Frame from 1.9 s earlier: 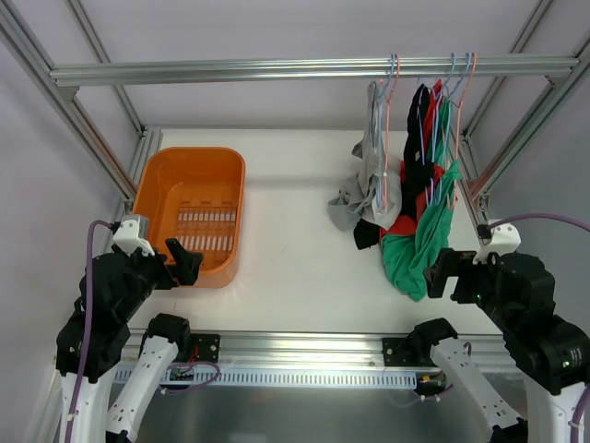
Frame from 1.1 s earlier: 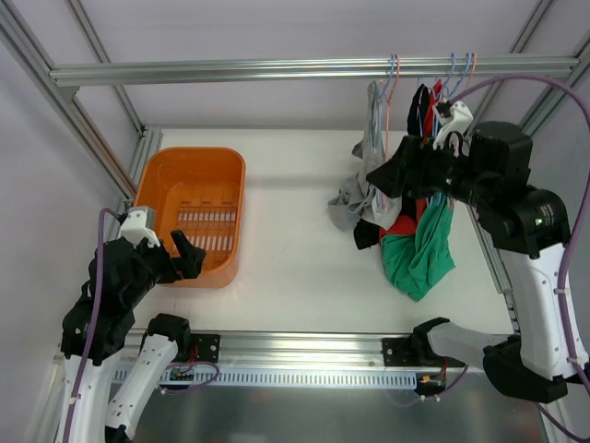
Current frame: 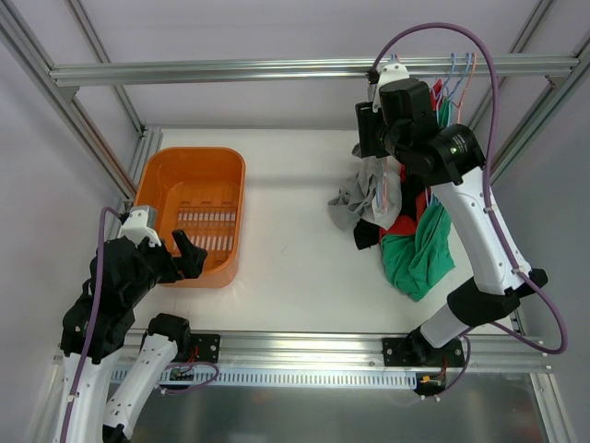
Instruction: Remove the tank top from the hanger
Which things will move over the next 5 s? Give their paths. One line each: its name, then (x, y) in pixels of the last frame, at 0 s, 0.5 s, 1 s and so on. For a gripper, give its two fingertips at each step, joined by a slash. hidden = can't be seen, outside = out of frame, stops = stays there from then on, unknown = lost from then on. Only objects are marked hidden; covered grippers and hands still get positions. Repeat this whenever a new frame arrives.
grey tank top: (360, 175) (354, 176) (350, 174) (346, 168) (328, 211) (319, 242) (320, 249) (323, 251) (324, 250) (324, 248) (334, 267)
blue wire hanger: (381, 134) (373, 134) (361, 132) (352, 134) (329, 203) (330, 232) (340, 237) (345, 242) (348, 244) (360, 262) (365, 240)
white tank top: (380, 185) (380, 185) (380, 185) (372, 183) (356, 170) (347, 176) (347, 181) stops
robot's left gripper: (171, 253)/(205, 250) (172, 253)/(206, 251) (172, 254)/(206, 252) (172, 254)/(206, 253) (185, 254)/(216, 259) (226, 222)/(249, 233) (278, 212)/(300, 226) (288, 203)/(305, 214) (301, 204)/(302, 204) (274, 191)/(274, 191) (295, 201)/(295, 201)
robot's right gripper: (364, 139)/(383, 135) (361, 141)/(366, 139) (356, 135)/(356, 135) (354, 136)/(354, 135) (337, 215)/(337, 215) (348, 255)/(348, 255) (352, 257)/(352, 257) (362, 264)/(362, 264) (365, 266)/(365, 266) (373, 282)/(373, 282) (387, 289)/(387, 289)

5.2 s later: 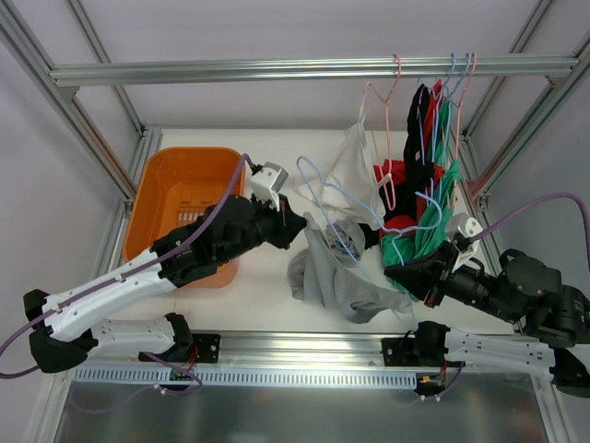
grey tank top: (337, 274) (339, 279) (330, 290) (329, 292) (329, 292) (329, 292) (329, 292) (329, 292) (329, 292) (330, 292) (323, 289)
blue wire hanger: (367, 232) (354, 185) (367, 185) (355, 157) (341, 133) stops
robot's left gripper: (307, 220)/(307, 220) (319, 288)/(319, 288) (269, 263)/(299, 279) (242, 261)/(272, 278) (244, 266)/(276, 283) (245, 273)/(276, 290) (247, 275)/(278, 292) (248, 277)/(278, 293) (273, 278)/(304, 295) (316, 274)/(343, 297) (326, 288)/(328, 289)
robot's right gripper: (385, 268)/(385, 268) (346, 221)/(346, 221) (372, 217)/(372, 217) (365, 164)/(365, 164) (335, 144)/(336, 144) (331, 147)/(331, 147) (338, 138)/(338, 138) (330, 140)/(332, 140) (335, 161)/(371, 155) (381, 282)/(401, 257) (397, 321)/(407, 288)

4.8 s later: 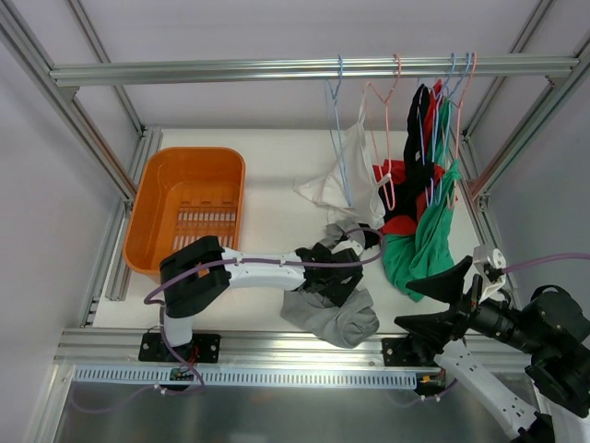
grey tank top: (331, 292) (312, 284) (246, 235) (192, 202) (200, 234) stops
white tank top: (346, 184) (346, 184) (346, 184) (346, 184) (346, 184) (346, 184) (346, 183) (344, 176) (354, 203) (369, 270) (377, 298)
pink wire hanger: (383, 133) (383, 133) (383, 133) (383, 133) (383, 133) (382, 133) (380, 132) (379, 119) (394, 182) (409, 251) (411, 285)
robot's left gripper: (314, 277)/(339, 296) (301, 273)/(302, 274) (230, 176)/(232, 176) (177, 171)/(180, 171) (169, 207)/(209, 201) (183, 257)/(214, 265) (192, 256)/(221, 266) (193, 256)/(222, 266) (205, 241)/(230, 257) (237, 213)/(258, 232) (322, 227)/(344, 247)
robot's right gripper: (395, 317)/(407, 284) (406, 329)/(414, 294) (406, 322)/(417, 289) (400, 307)/(413, 278) (392, 207)/(426, 199) (375, 150)/(393, 146) (384, 142)/(385, 142) (387, 132)/(387, 132) (407, 202)/(407, 202) (444, 290)/(444, 290) (433, 308)/(434, 308)

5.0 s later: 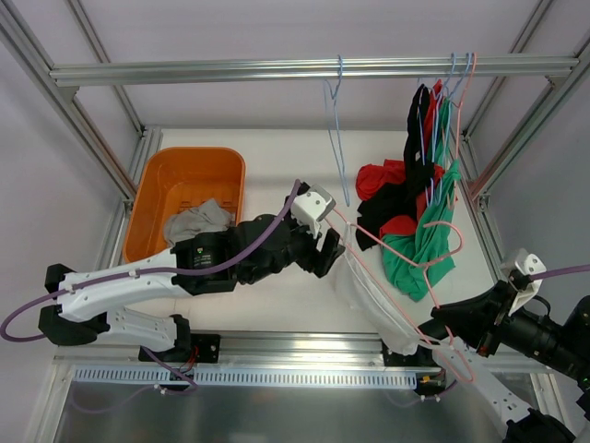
white tank top: (377, 299) (375, 300) (373, 301) (343, 292) (334, 301) stops
pink wire hanger: (411, 286) (410, 288) (409, 289) (394, 312) (381, 209) (431, 178) (416, 222) (390, 153) (357, 134) (353, 131) (350, 132)
robot's left gripper: (322, 227)/(344, 247) (338, 222)/(349, 231) (343, 225)/(344, 225) (258, 204)/(259, 204) (310, 273)/(310, 273) (302, 297)/(303, 297) (286, 272)/(315, 289) (285, 274)/(312, 294) (283, 276)/(310, 297) (301, 282)/(328, 305) (324, 298)/(349, 321)
robot's right gripper: (433, 308)/(434, 308) (431, 309)/(431, 309) (428, 309)/(428, 309) (420, 334)/(420, 334) (394, 256)/(394, 256) (429, 239)/(429, 239) (428, 250)/(428, 250) (401, 170)/(401, 170) (358, 138)/(358, 138) (349, 152)/(386, 148) (408, 232)/(440, 216)

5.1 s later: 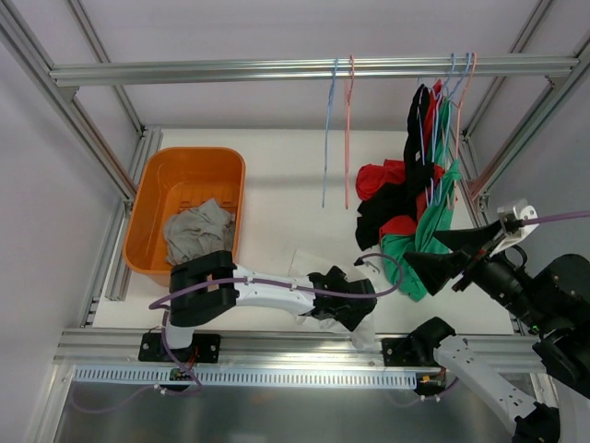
white tank top: (335, 298) (295, 295) (230, 205) (193, 214) (191, 230) stops
black tank top: (399, 185) (399, 185) (399, 185) (399, 185) (399, 185) (399, 185) (397, 184) (389, 181) (377, 194) (389, 263) (383, 281)
blue wire hanger: (432, 130) (432, 130) (432, 130) (432, 130) (432, 130) (432, 130) (427, 129) (415, 128) (406, 165) (418, 250) (414, 284)
robot's left gripper: (330, 299)/(352, 317) (309, 291)/(310, 292) (233, 199)/(234, 199) (175, 190)/(214, 183) (182, 241)/(217, 243) (187, 254)/(219, 259) (191, 254)/(222, 259) (193, 254)/(224, 259) (207, 251)/(234, 260) (277, 224)/(295, 256) (353, 217)/(370, 237)
robot's right gripper: (406, 251)/(434, 232) (419, 279)/(443, 255) (417, 276)/(442, 253) (406, 234)/(440, 225) (410, 170)/(437, 166) (428, 145)/(447, 144) (428, 142)/(430, 142) (418, 133)/(418, 133) (413, 183)/(413, 183) (438, 292)/(438, 292) (433, 323)/(433, 323)

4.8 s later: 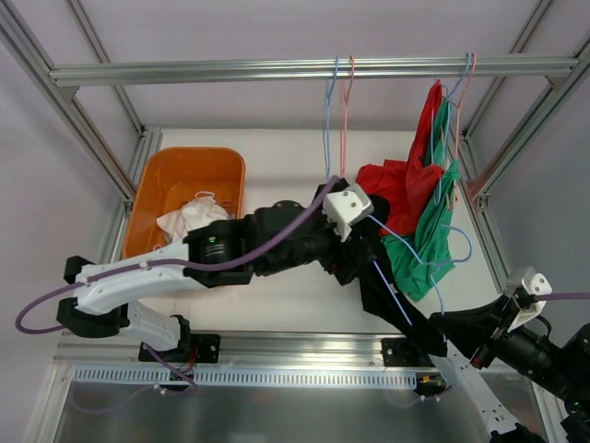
black tank top: (385, 277) (378, 285) (360, 279) (351, 278) (345, 283) stops
blue wire hanger: (414, 279) (411, 290) (391, 293) (384, 301) (385, 260) (429, 155) (443, 185) (412, 177) (381, 132) (363, 130) (358, 132)
robot's left gripper: (351, 221)/(375, 254) (357, 223)/(357, 224) (308, 215)/(309, 216) (277, 209)/(283, 212) (287, 219)/(287, 219) (309, 286)/(310, 287) (280, 274)/(311, 290) (265, 262)/(295, 281) (266, 264)/(297, 284) (271, 264)/(302, 284) (307, 274)/(335, 296)
robot's right gripper: (432, 314)/(432, 314) (433, 326)/(433, 326) (423, 330)/(423, 330) (419, 337)/(419, 337) (415, 329)/(415, 329) (419, 207)/(419, 207) (441, 246)/(441, 246) (414, 193)/(414, 193) (379, 131)/(379, 131) (356, 144)/(361, 143) (390, 185)/(426, 180)

